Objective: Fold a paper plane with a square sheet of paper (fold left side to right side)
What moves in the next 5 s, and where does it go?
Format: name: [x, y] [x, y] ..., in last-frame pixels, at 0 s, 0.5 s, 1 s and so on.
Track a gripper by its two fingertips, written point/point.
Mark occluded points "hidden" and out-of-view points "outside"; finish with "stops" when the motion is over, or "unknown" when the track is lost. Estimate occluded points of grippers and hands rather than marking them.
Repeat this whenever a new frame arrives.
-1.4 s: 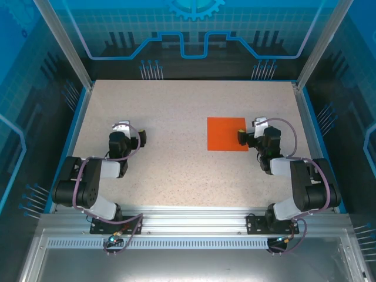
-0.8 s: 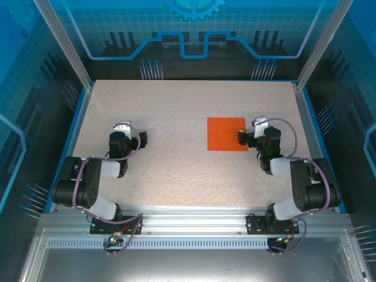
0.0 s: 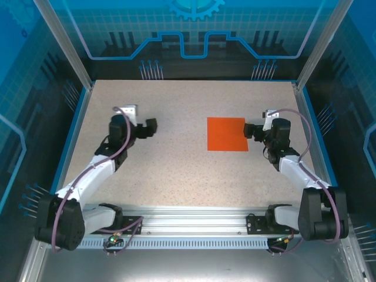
orange square paper sheet: [227, 134] [227, 134] [227, 134] [227, 134] [225, 133] [222, 131] [219, 129] [213, 130] [213, 130] [203, 153] [204, 154]
robot's left gripper: [132, 119]/[152, 119] [203, 134]/[219, 134] [215, 146]/[230, 144] [214, 148]/[229, 146] [215, 148]/[230, 145] [213, 148]/[228, 146] [182, 131]/[195, 125] [197, 133]/[207, 129] [202, 133]/[203, 133] [189, 153]/[191, 153] [185, 157]/[187, 157]
robot's right gripper: [248, 124]/[268, 124] [239, 119]/[257, 123] [231, 126]/[247, 129] [230, 130]/[246, 133] [226, 135]/[239, 136] [227, 139]/[232, 140] [227, 132]/[230, 133] [219, 136]/[221, 137] [217, 137]/[224, 140] [222, 138]/[235, 139] [208, 152]/[215, 154]

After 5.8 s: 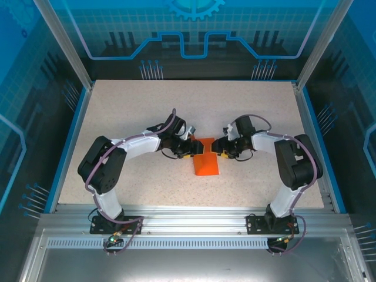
robot's right gripper: [211, 151]/[218, 154] [211, 138]/[216, 142] [204, 142]/[208, 145] [208, 143]/[208, 143] [211, 145]/[212, 146] [217, 142]/[223, 145] [222, 146]/[229, 149] [223, 149]/[230, 152] stops

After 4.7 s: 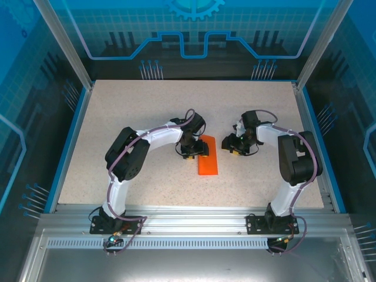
robot's left gripper: [194, 158]/[205, 157] [194, 159]/[205, 157] [194, 159]/[206, 157] [194, 159]/[205, 157] [194, 159]/[205, 157] [194, 158]/[206, 157] [206, 151]/[213, 150] [204, 159]/[210, 157] [201, 161]/[207, 160] stops
robot's right gripper: [223, 149]/[230, 152] [223, 149]/[230, 152] [222, 150]/[228, 152] [216, 153]/[218, 154] [213, 155]/[215, 156] [214, 157]/[216, 158] [214, 157]/[216, 158] [214, 157]/[216, 158] [214, 156]/[215, 157] [207, 144]/[208, 144] [207, 148]/[208, 149]

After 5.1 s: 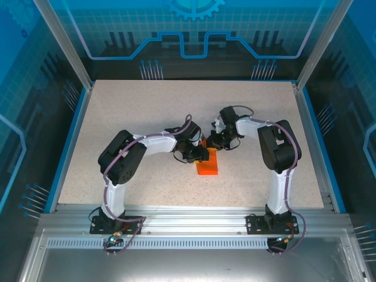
robot's left gripper: [201, 162]/[207, 161] [201, 169]/[207, 169] [200, 175]/[207, 175] [202, 159]/[210, 158] [203, 160]/[211, 159] [204, 157]/[212, 156] stops
robot's right gripper: [207, 148]/[208, 149] [207, 149]/[208, 149] [207, 149]/[208, 149] [207, 149]/[208, 149] [207, 144]/[212, 145] [216, 151]/[223, 153] [214, 154]/[220, 156] [214, 155]/[218, 156] [215, 153]/[221, 154] [217, 154]/[217, 155] [216, 153]/[217, 154]

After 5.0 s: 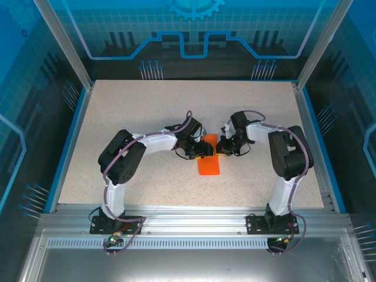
robot's left gripper: [203, 157]/[212, 156] [203, 157]/[212, 156] [207, 152]/[215, 150] [204, 157]/[213, 155] [204, 156]/[213, 154] [204, 156]/[213, 154] [204, 156]/[213, 154] [202, 152]/[211, 150] [200, 146]/[208, 143] [198, 141]/[205, 137] [186, 135]/[194, 131]
robot's right gripper: [216, 154]/[217, 154] [216, 154]/[216, 154] [216, 154]/[216, 154] [216, 154]/[216, 155] [217, 145]/[222, 146] [216, 167]/[218, 168] [217, 171]/[219, 171] stops

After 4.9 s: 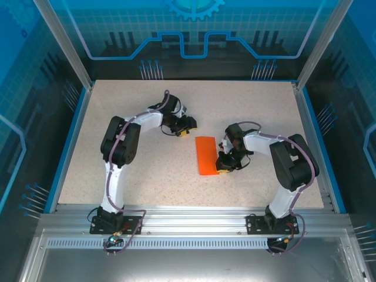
robot's left gripper: [189, 133]/[196, 129] [204, 153]/[212, 150] [204, 158]/[211, 156] [204, 158]/[212, 156] [204, 158]/[212, 156] [205, 161]/[213, 159] [205, 164]/[213, 163] [205, 173]/[213, 173] [201, 181]/[210, 180] [204, 159]/[213, 157] [203, 166]/[211, 164]
robot's right gripper: [218, 171]/[220, 172] [218, 171]/[220, 172] [218, 171]/[219, 171] [218, 146]/[219, 146] [211, 147]/[212, 148] stops

